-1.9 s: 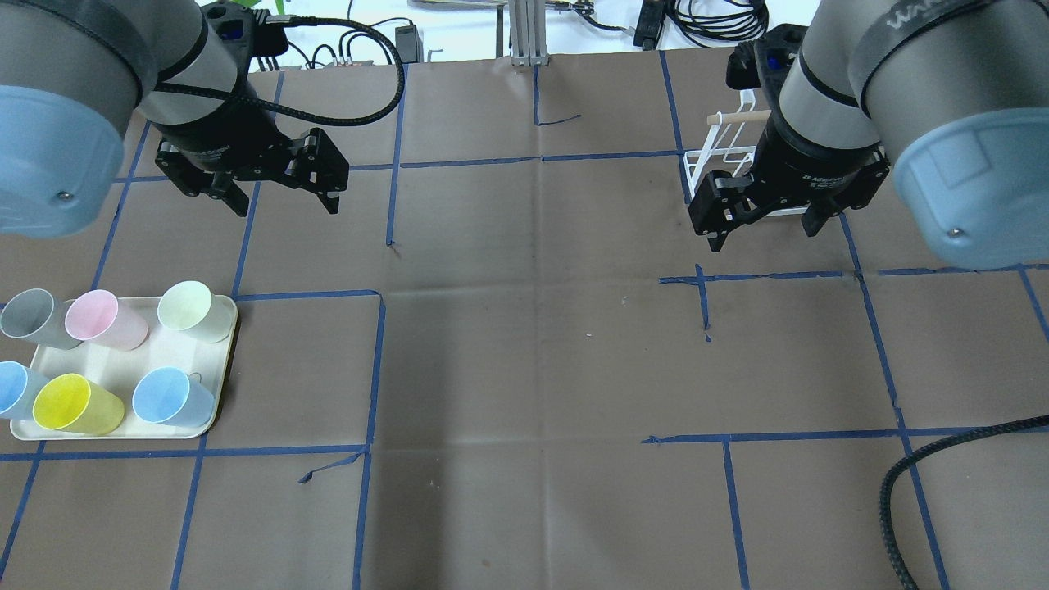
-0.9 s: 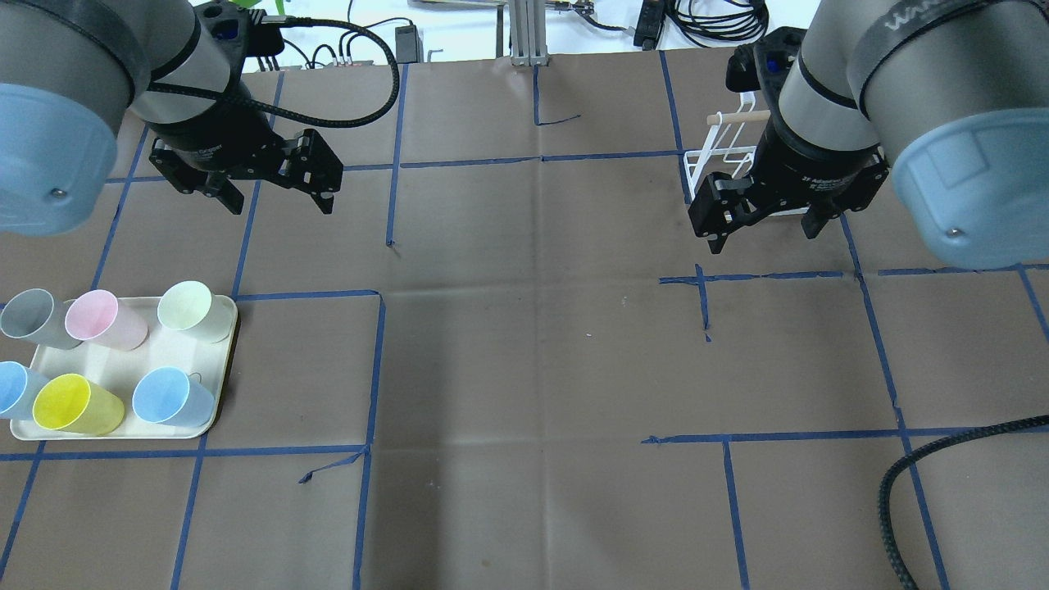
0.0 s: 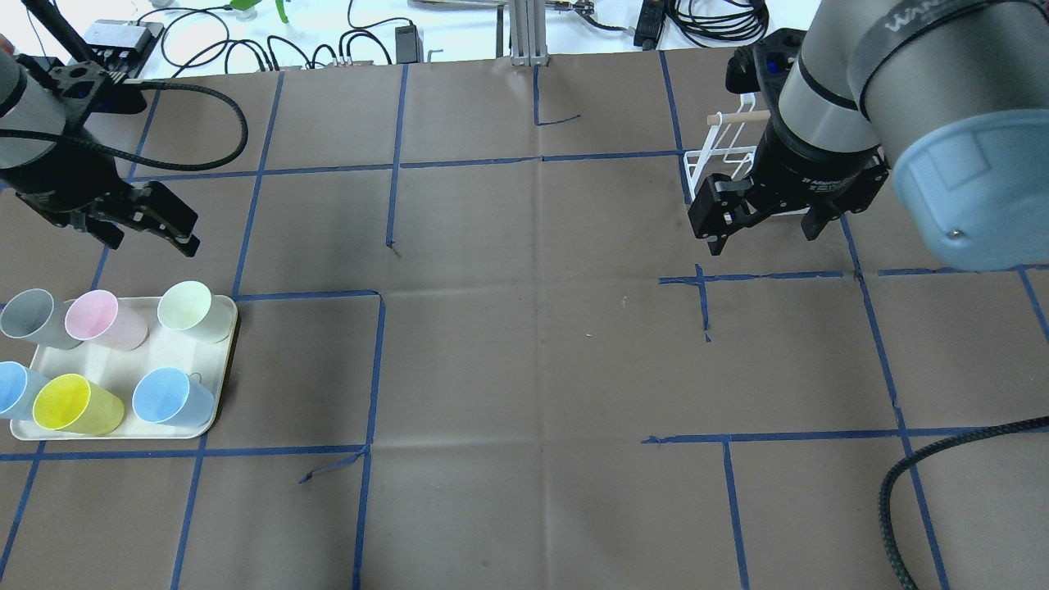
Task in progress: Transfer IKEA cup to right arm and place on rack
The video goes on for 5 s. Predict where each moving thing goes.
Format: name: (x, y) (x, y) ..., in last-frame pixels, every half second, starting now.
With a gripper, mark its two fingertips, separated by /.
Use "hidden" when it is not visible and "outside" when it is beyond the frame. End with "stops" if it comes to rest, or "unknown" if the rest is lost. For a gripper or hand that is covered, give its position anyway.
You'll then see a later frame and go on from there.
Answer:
pale greenish-white cup: (195, 311) (195, 311) (195, 311) (195, 312) (195, 315) (194, 317) (184, 318) (142, 289) (97, 229) (129, 181) (225, 136)
robot's left gripper: (122, 243)/(193, 250) (127, 269)/(194, 274) (169, 300)/(231, 304) (178, 316)/(237, 317) (177, 323)/(236, 322) (186, 320)/(229, 320) (208, 320)/(212, 320) (167, 285)/(169, 285) (110, 218)/(112, 218) (147, 172)/(149, 172) (246, 137)/(248, 137)
robot's right gripper: (715, 248)/(801, 235) (714, 248)/(800, 235) (714, 249)/(800, 236) (713, 249)/(799, 236) (713, 249)/(799, 236) (713, 249)/(799, 236) (712, 255)/(798, 242) (712, 255)/(798, 242) (710, 251)/(795, 239) (685, 236)/(768, 228) (663, 192)/(746, 194)

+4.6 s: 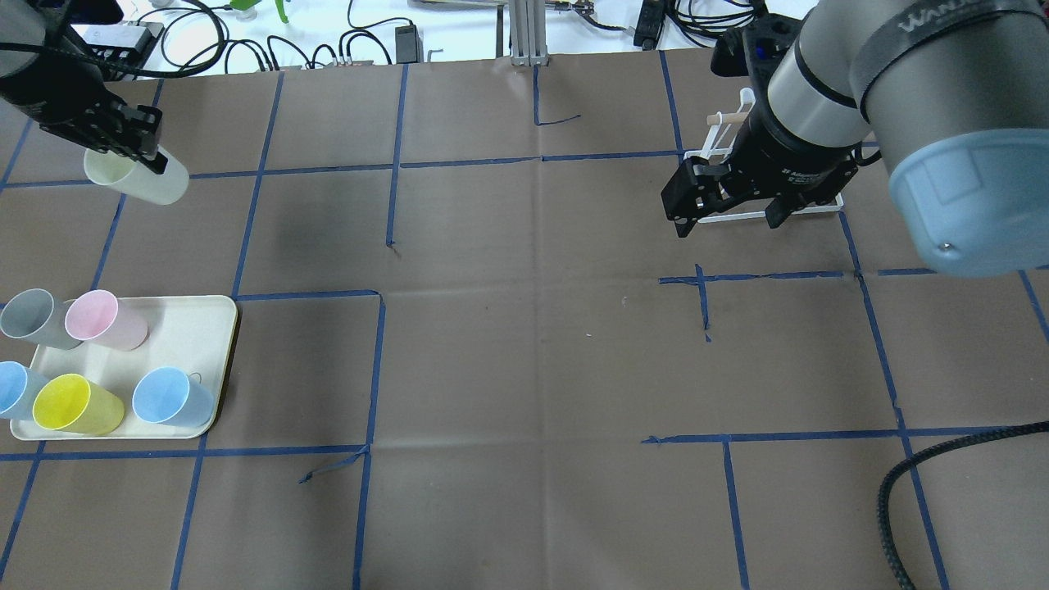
pale greenish-white cup: (138, 175) (241, 132) (357, 103) (444, 131) (474, 141) (498, 156) (508, 163) stops
robot's left gripper: (160, 167)/(162, 167) (261, 132)/(263, 132) (375, 118)/(376, 119) (465, 152)/(467, 153) (492, 159)/(494, 159) (523, 177)/(524, 178) stops
robot's right gripper: (682, 230)/(765, 223) (658, 186)/(741, 191) (612, 137)/(685, 165) (585, 115)/(636, 163) (611, 124)/(638, 184) (639, 131)/(653, 198) (685, 122)/(692, 192) (639, 124)/(650, 189) (602, 131)/(610, 194) (579, 146)/(585, 207) (563, 153)/(569, 216)

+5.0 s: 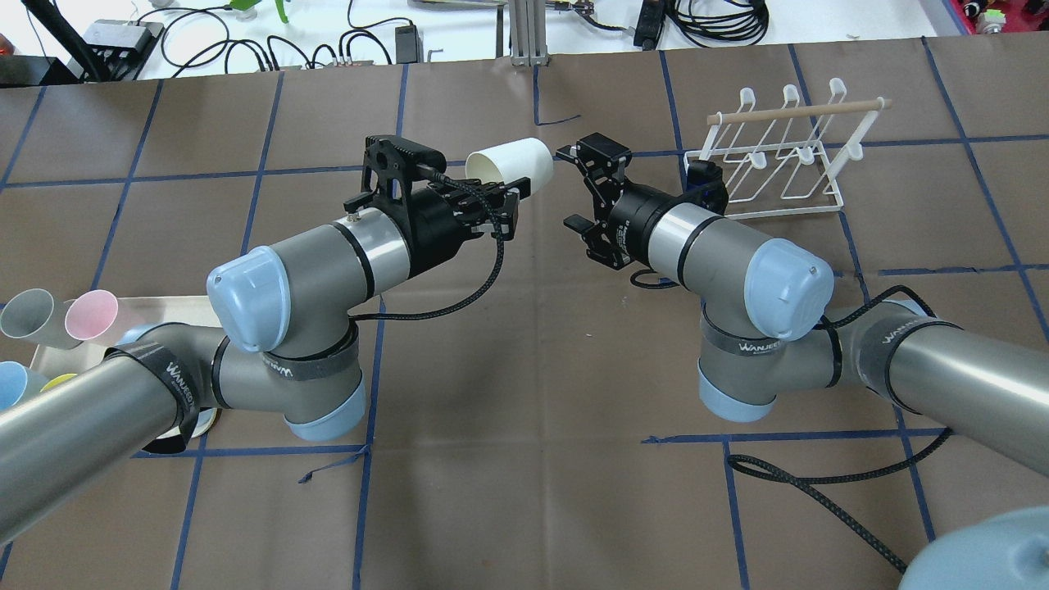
pale greenish-white cup: (510, 166) (510, 166) (511, 167) (511, 167) (511, 167) (511, 167) (509, 168) (509, 168) (513, 165) (538, 138) (611, 96)
robot's left gripper: (527, 183)/(528, 184) (527, 184)/(529, 184) (528, 184)/(529, 185) (528, 184)/(530, 185) (528, 184)/(530, 185) (528, 184)/(530, 185) (528, 184)/(529, 184) (522, 178)/(529, 180) (495, 171)/(541, 185) (434, 177)/(491, 190) (347, 186)/(406, 187)
robot's right gripper: (563, 153)/(569, 216) (558, 134)/(563, 199) (549, 130)/(554, 196) (534, 131)/(541, 198) (525, 128)/(532, 194) (523, 130)/(530, 196) (519, 139)/(524, 186) (518, 139)/(524, 186) (520, 135)/(526, 182) (547, 100)/(553, 147) (613, 53)/(629, 95)

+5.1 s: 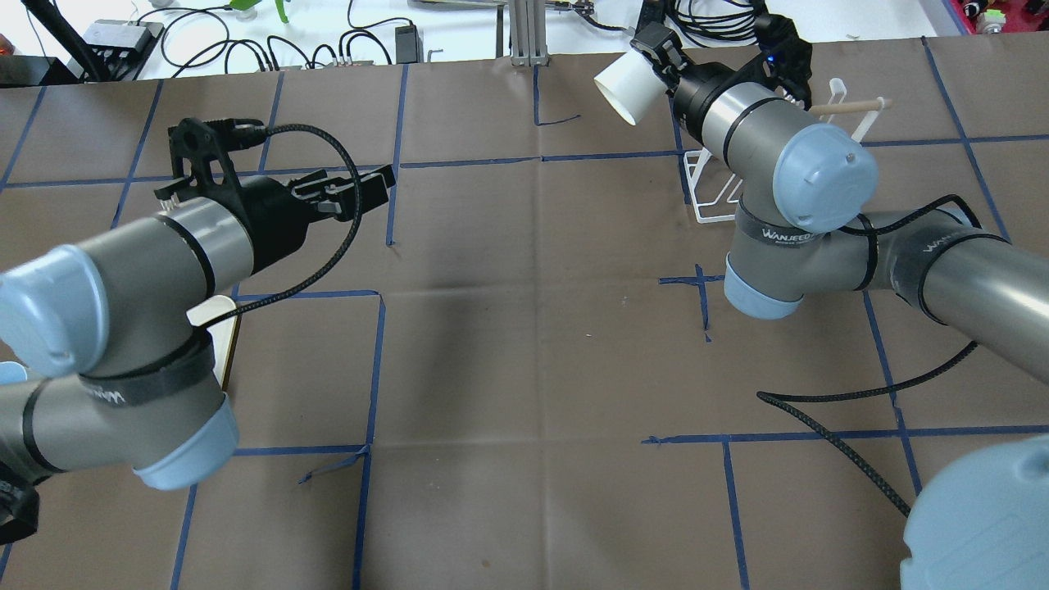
pale greenish-white cup: (634, 84) (701, 67) (750, 55) (752, 51) (754, 52) (753, 67) (748, 82) (743, 99) (736, 117) stops
robot's left gripper: (331, 176)/(391, 172) (289, 157)/(353, 139) (264, 203)/(337, 185) (243, 223)/(326, 211) (242, 222)/(325, 212) (236, 241)/(321, 233) (179, 290)/(260, 288) (90, 333)/(163, 330) (82, 352)/(152, 347) (119, 364)/(186, 357) (153, 382)/(216, 377)
robot's right gripper: (639, 42)/(660, 80) (730, 19)/(770, 43) outside/(800, 13) outside/(795, 2) outside/(794, 5) (746, 14)/(790, 20) (743, 35)/(786, 41) (741, 45)/(784, 50) (732, 51)/(792, 58) (735, 36)/(798, 43) (718, 27)/(782, 33)

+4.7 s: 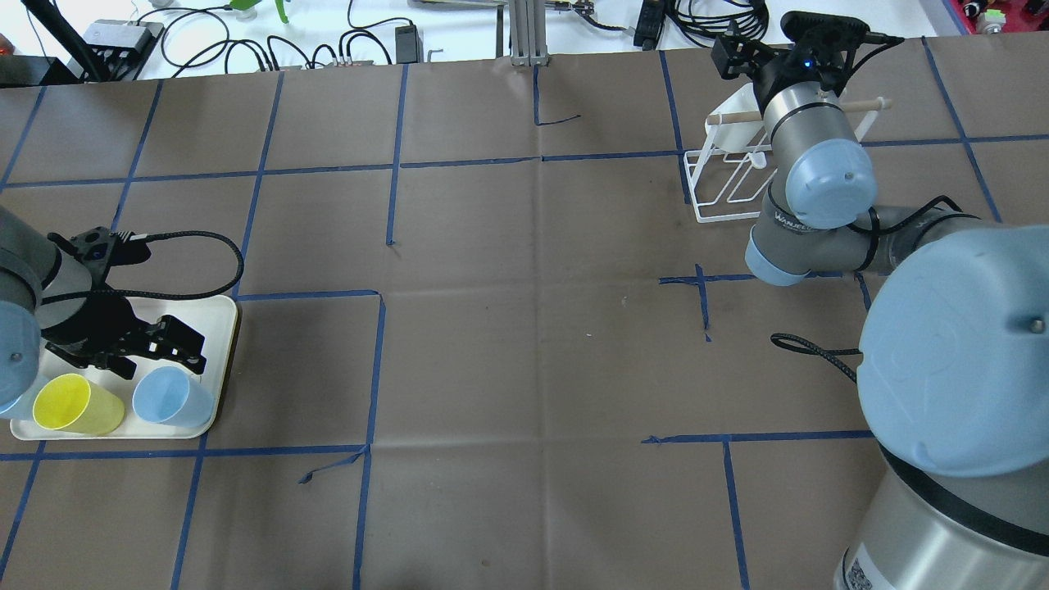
light blue cup: (172, 398) (172, 398) (172, 398) (172, 399) (163, 394) (133, 364) (80, 271) (76, 187) (162, 131) (248, 94) (332, 94)
robot's left gripper: (135, 373)/(200, 368) (160, 385)/(222, 381) (163, 393)/(224, 389) (165, 395)/(221, 392) (183, 397)/(190, 397) (155, 365)/(157, 365) (81, 259)/(83, 259) (96, 179)/(98, 179) (184, 127)/(185, 127) (267, 98)/(268, 98) (357, 109)/(358, 109)
robot's right gripper: (735, 28)/(798, 36) (691, 26)/(756, 29) (626, 19)/(693, 16) (569, 29)/(631, 30) (548, 30)/(598, 55) (538, 29)/(570, 79) (526, 35)/(551, 93) (520, 39)/(543, 98) (521, 41)/(544, 100) (524, 45)/(547, 103) (529, 48)/(552, 106)

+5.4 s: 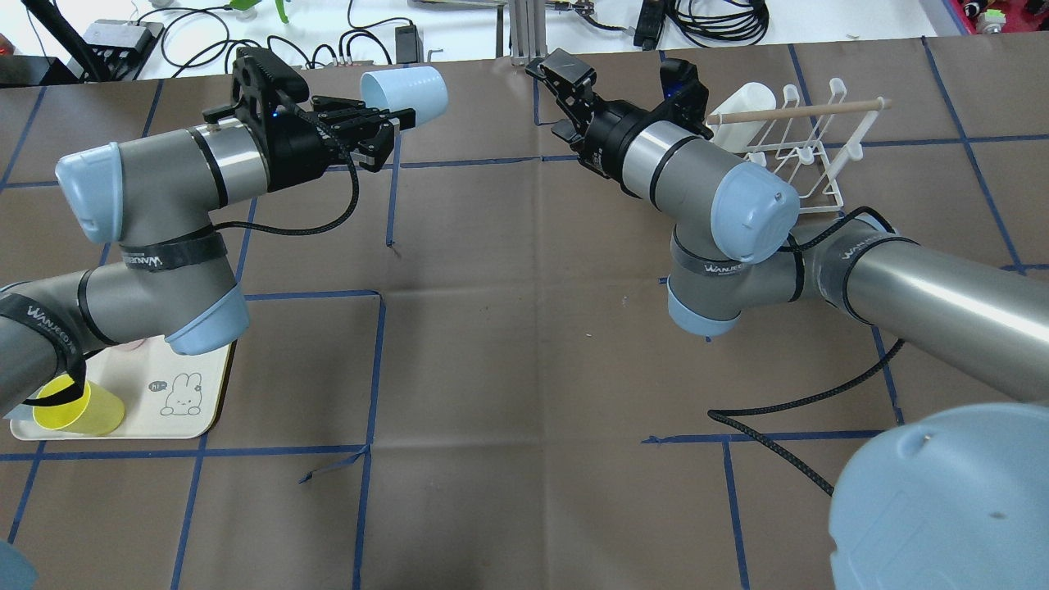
light blue cup: (403, 95) (432, 90) (444, 87) (456, 92) (458, 92) (459, 92) (459, 92) (459, 92) (457, 97) stops
robot's left gripper: (413, 115)/(415, 115) (446, 107)/(447, 108) (451, 104)/(452, 105) (470, 112)/(471, 113) stops
robot's right gripper: (534, 67)/(556, 123) (537, 70)/(548, 134) (537, 66)/(543, 132) (528, 50)/(535, 116) (511, 49)/(519, 115) (489, 59)/(500, 124) (473, 54)/(486, 119) (467, 60)/(480, 124) (462, 60)/(476, 124) (461, 63)/(474, 123) (458, 69)/(469, 116)

